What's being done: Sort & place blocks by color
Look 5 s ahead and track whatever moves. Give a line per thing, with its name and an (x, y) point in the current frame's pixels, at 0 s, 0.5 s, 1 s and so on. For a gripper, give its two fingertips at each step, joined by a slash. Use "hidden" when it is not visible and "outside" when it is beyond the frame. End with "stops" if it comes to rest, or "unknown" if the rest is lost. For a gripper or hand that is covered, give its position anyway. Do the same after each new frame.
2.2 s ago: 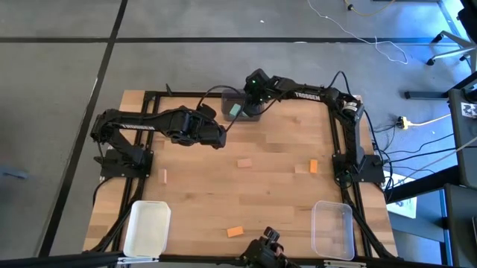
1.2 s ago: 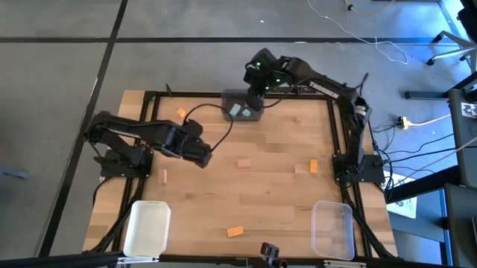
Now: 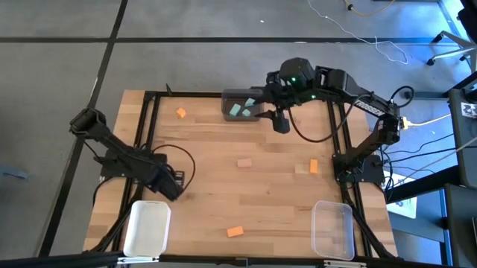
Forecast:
robot's left gripper: (156, 176)/(165, 176) (153, 175)/(162, 174) (157, 178)/(166, 177) (161, 176)/(169, 175) (166, 169)/(174, 170) (154, 165)/(163, 167) (156, 161)/(164, 163) (160, 164)/(168, 166) (168, 164)/(176, 166) (155, 166)/(163, 169) (162, 170)/(170, 173)

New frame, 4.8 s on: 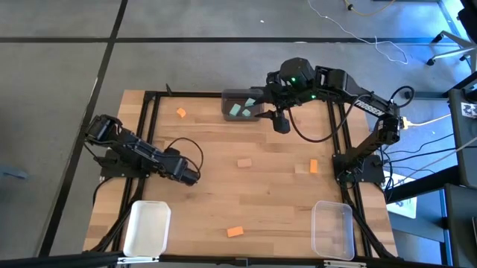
robot's left gripper: (156, 168)/(164, 171) (168, 171)/(176, 174) (175, 163)/(183, 167) (176, 157)/(183, 163) (181, 159)/(187, 165) (181, 160)/(187, 166) (180, 162)/(186, 168) (181, 165)/(187, 170) (183, 168)/(187, 172) (180, 181)/(183, 186) (155, 219)/(158, 225)

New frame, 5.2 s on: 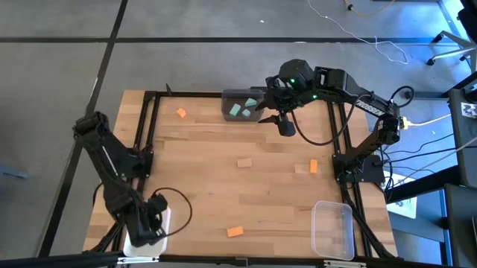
robot's left gripper: (151, 222)/(155, 227) (154, 222)/(158, 227) (154, 221)/(159, 228) (159, 215)/(164, 222) (170, 201)/(174, 209) (172, 173)/(176, 182) (167, 159)/(169, 169) stops
robot's right gripper: (259, 123)/(256, 111) (259, 123)/(256, 111) (259, 123)/(256, 112) (261, 125)/(260, 114) (264, 144)/(260, 133) (260, 167)/(254, 157) (243, 168)/(241, 157) (242, 166)/(241, 156) (245, 165)/(244, 156) (249, 168)/(247, 159) (248, 168)/(248, 162)

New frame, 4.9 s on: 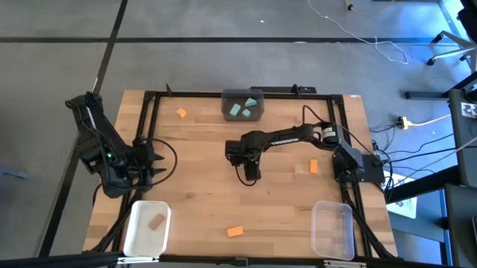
tan rectangular block: hidden hidden hidden (220, 151) (218, 155) (215, 158) stops
robot's left gripper: (165, 160)/(166, 170) (164, 160)/(167, 169) (164, 162)/(168, 169) (168, 160)/(174, 164) (184, 158)/(190, 162) (199, 160)/(205, 163) (204, 158)/(210, 162) (210, 161)/(216, 166) stops
robot's right gripper: (249, 168)/(248, 162) (246, 166)/(246, 160) (238, 159)/(238, 153) (230, 152)/(231, 145) (221, 159)/(221, 152) (218, 161)/(219, 154) stops

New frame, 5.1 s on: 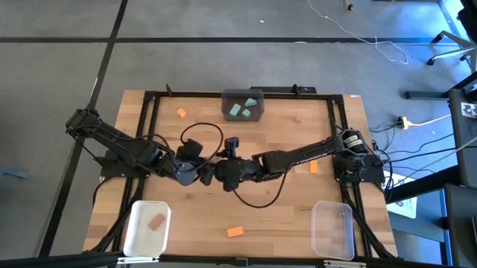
tan rectangular block: (213, 159) (209, 159) (188, 162) hidden hidden hidden hidden hidden hidden hidden (138, 243)
robot's left gripper: (211, 161)/(215, 164) (204, 157)/(208, 161) (183, 163)/(187, 167) (147, 197)/(150, 202) (136, 222)/(140, 227) (136, 227)/(140, 232) (138, 225)/(143, 231) (138, 225)/(143, 232) (132, 230)/(137, 237) (148, 217)/(152, 223) (158, 186)/(163, 192)
robot's right gripper: (214, 163)/(215, 154) (214, 164)/(214, 156) (217, 160)/(218, 152) (220, 151)/(222, 142) (220, 151)/(222, 142) (220, 151)/(222, 142) (220, 151)/(222, 142) (221, 150)/(223, 141) (222, 149)/(224, 140) (230, 144)/(234, 135) (259, 128)/(265, 121)

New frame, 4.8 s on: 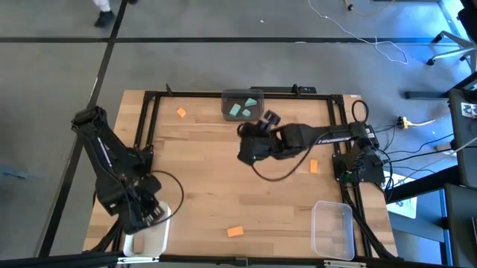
robot's left gripper: (151, 197)/(157, 203) (168, 169)/(173, 174) (173, 150)/(178, 156) (173, 138)/(179, 144) (177, 132)/(183, 137) (180, 127)/(186, 132) stops
robot's right gripper: (246, 134)/(251, 126) (272, 120)/(278, 114) (286, 114)/(291, 108) (288, 120)/(294, 116) (295, 122)/(301, 120) (295, 117)/(301, 116) (295, 117)/(302, 117) (295, 121)/(302, 121) (293, 116)/(300, 117) stops

